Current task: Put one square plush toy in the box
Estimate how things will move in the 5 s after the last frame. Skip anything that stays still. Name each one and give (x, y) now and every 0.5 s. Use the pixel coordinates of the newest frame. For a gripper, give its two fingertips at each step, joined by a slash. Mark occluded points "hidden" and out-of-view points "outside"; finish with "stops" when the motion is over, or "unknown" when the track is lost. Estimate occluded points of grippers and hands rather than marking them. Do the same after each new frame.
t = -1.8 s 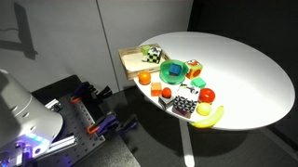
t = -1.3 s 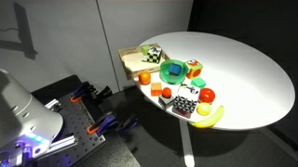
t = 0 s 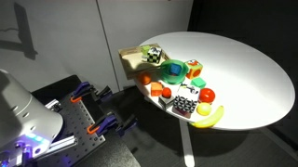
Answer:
gripper: (170, 0)/outside (188, 16)/(165, 10) (200, 23)/(175, 19) (201, 22)/(175, 18) (199, 34)/(175, 28) (204, 50)/(180, 42) (206, 66)/(182, 57) (211, 79)/(187, 69) (209, 88)/(185, 78) (204, 90)/(181, 81) (202, 93)/(180, 85)

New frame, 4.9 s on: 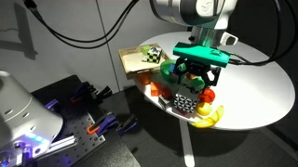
black and white triangle-patterned plush cube: (187, 98) (187, 98) (187, 98) (187, 97) (188, 91) (186, 75) (174, 63) (168, 60) (167, 59) (163, 58) (152, 54)
gripper: (202, 93)/(180, 84) (200, 96)/(178, 89) (198, 98)/(177, 90) (196, 98)/(181, 93) (193, 91)/(188, 89) (189, 73)/(185, 72) (176, 59)/(173, 59) (169, 56)/(167, 55) (169, 56)/(167, 55) (165, 55)/(162, 54) (153, 51)/(150, 51)

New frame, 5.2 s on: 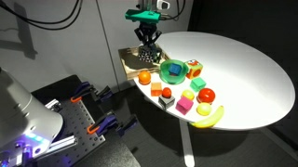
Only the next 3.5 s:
black and white triangle-patterned plush cube: (148, 53) (141, 52) (139, 52) (135, 56) (133, 58) stops
gripper: (148, 50)/(146, 49) (140, 49)/(138, 48) (139, 48)/(137, 48) (145, 52)/(135, 49) (149, 48)/(136, 43) (150, 42)/(137, 36) (155, 39)/(141, 34) (151, 36)/(136, 31)

